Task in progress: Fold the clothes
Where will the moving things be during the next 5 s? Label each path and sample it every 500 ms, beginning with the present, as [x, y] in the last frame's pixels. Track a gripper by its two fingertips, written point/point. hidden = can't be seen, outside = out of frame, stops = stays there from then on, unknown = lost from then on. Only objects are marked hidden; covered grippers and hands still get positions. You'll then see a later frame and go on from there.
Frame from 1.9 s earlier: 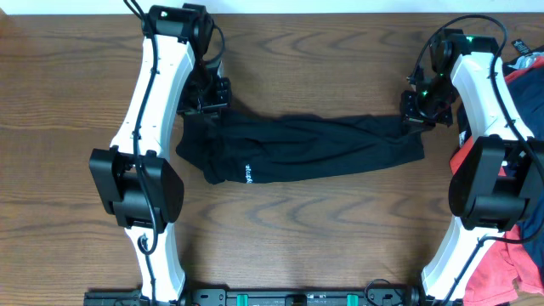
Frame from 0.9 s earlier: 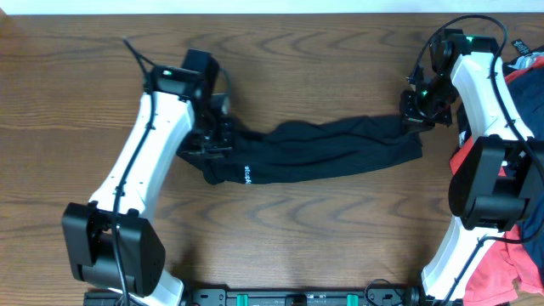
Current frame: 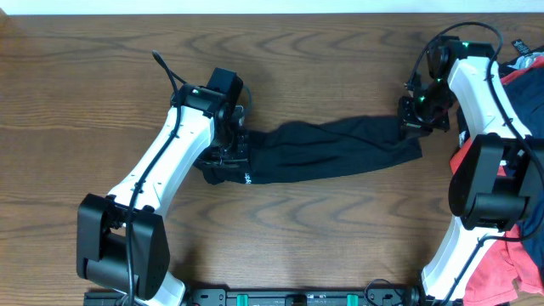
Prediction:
robot's left gripper: [236, 164]/[237, 163] [232, 163]/[233, 163] [222, 158]/[249, 157] [223, 152]/[244, 151] [233, 133]/[254, 132] [235, 156]/[252, 154] [238, 159]/[257, 157] [225, 138]/[259, 135] [223, 142]/[259, 139] [222, 148]/[262, 145] [224, 150]/[263, 146]
robot's right gripper: [403, 138]/[403, 138] [403, 138]/[403, 138] [389, 133]/[414, 139] [390, 102]/[417, 109] [377, 98]/[409, 104] [375, 101]/[410, 108] [373, 104]/[412, 112] [374, 102]/[412, 111] [401, 112]/[434, 126] [394, 128]/[415, 141] [414, 129]/[432, 146]

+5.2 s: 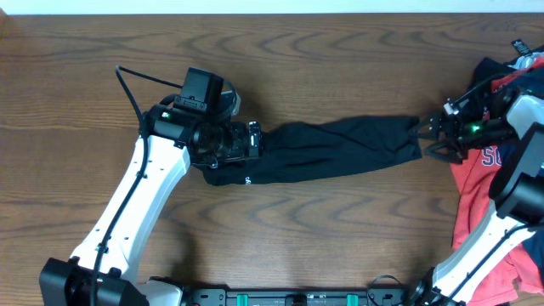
black garment: [304, 151] [304, 151] [300, 150] [300, 150] [311, 148] [323, 145] [335, 142] [323, 140] [316, 142] [311, 144] [310, 144]
robot's left gripper: [227, 151]/[266, 147] [228, 154]/[267, 150] [228, 154]/[267, 150] [228, 153]/[267, 150] [228, 153]/[267, 149] [228, 153]/[267, 149] [229, 150]/[268, 146] [223, 140]/[262, 138] [210, 135]/[249, 130] stops
robot's right gripper: [409, 133]/[424, 152] [405, 125]/[414, 144] [374, 129]/[381, 135] [379, 140]/[379, 140] [411, 116]/[411, 116] [444, 117]/[444, 117] [420, 117]/[420, 117] [382, 103]/[382, 103] [351, 112]/[351, 112] [360, 124]/[360, 124] [344, 125]/[344, 125]

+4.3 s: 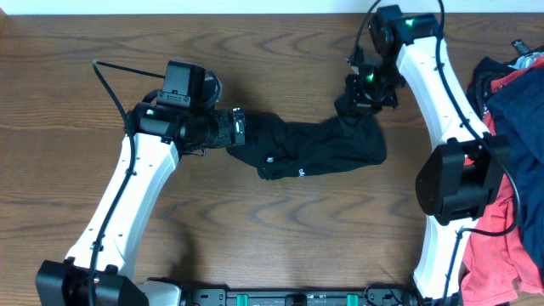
black garment: [312, 144] [311, 144] [309, 144] [308, 144] [307, 144] [305, 144] [304, 144] [309, 144] [314, 144] [322, 144] [324, 144]
robot's right gripper: [350, 117]/[351, 117] [365, 123]/[365, 123] [322, 131]/[339, 130] [334, 142]/[359, 142] [335, 144]/[356, 145] [336, 140]/[346, 140] [340, 141]/[340, 141] [350, 140]/[350, 140] [380, 134]/[380, 134] [410, 137]/[410, 137] [382, 130]/[420, 141]

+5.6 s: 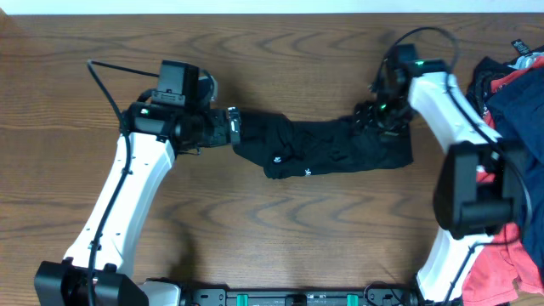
black garment: [324, 144] [324, 144] [324, 144] [324, 144] [325, 144] [333, 145] [333, 145] [333, 145] [337, 145] [334, 144] [315, 142]
robot's left gripper: [204, 134]/[243, 128] [202, 134]/[240, 128] [228, 144]/[251, 130] [232, 146]/[251, 132] [247, 134]/[262, 125] [264, 145]/[273, 137] [255, 144]/[266, 128] [234, 139]/[244, 121] [270, 141]/[279, 134] [254, 134]/[254, 134] [229, 135]/[229, 134]
robot's right gripper: [350, 135]/[380, 141] [340, 133]/[377, 137] [355, 88]/[399, 91] [354, 89]/[398, 92] [354, 89]/[398, 92] [355, 92]/[400, 95] [356, 92]/[401, 96] [357, 91]/[402, 94] [359, 92]/[400, 94] [379, 95]/[381, 95] [369, 110]/[369, 110]

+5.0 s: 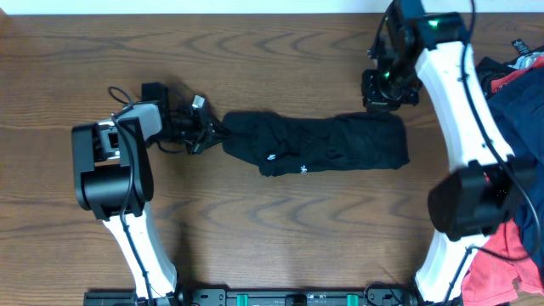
black garment: [315, 142] [284, 142] [285, 142] [282, 138] [291, 140] [307, 141] [316, 142] [320, 143] [330, 146] [334, 148] [335, 149]
robot's left gripper: [229, 135]/[229, 134] [198, 140]/[198, 139] [202, 134]/[203, 133] [206, 112]/[207, 112] [267, 108]/[268, 108] [308, 108]/[309, 108] [311, 109]/[312, 109] [332, 121]/[332, 121] [369, 118]/[369, 118] [365, 115]/[366, 115] [352, 111]/[383, 110]
robot's right gripper: [369, 110]/[369, 110] [357, 124]/[357, 124] [348, 132]/[348, 132] [347, 131]/[347, 131] [347, 131]/[347, 131] [342, 130]/[353, 130] [339, 113]/[377, 112] [365, 91]/[410, 92] [379, 89]/[428, 91] [380, 93]/[428, 95] [380, 94]/[429, 96]

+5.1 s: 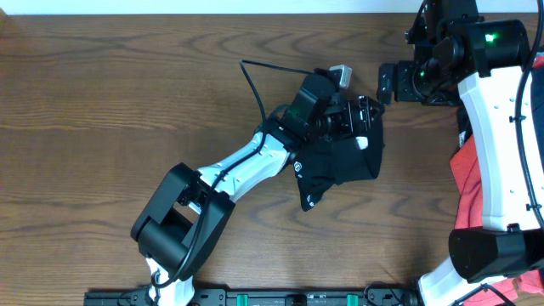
black garment: [336, 149] [336, 149] [336, 149] [336, 149] [337, 149] [341, 148] [348, 146] [354, 143] [280, 132] [185, 119] [91, 106]
robot's left gripper: [354, 109]/[385, 109] [321, 94]/[350, 88] [301, 130]/[330, 118] [282, 154]/[313, 142] [285, 168]/[315, 157] [305, 155]/[330, 144] [326, 151]/[336, 146] [332, 148]/[333, 147] [287, 113]/[288, 112] [173, 79]/[174, 78] [67, 107]/[67, 105]
robot's right gripper: [380, 95]/[429, 97] [381, 89]/[431, 91] [383, 92]/[433, 94] [383, 92]/[433, 94] [382, 94]/[432, 96] [375, 95]/[425, 96] [374, 100]/[423, 101] [364, 129]/[404, 131] [382, 128]/[382, 128] [377, 130]/[377, 130] [366, 140]/[366, 140]

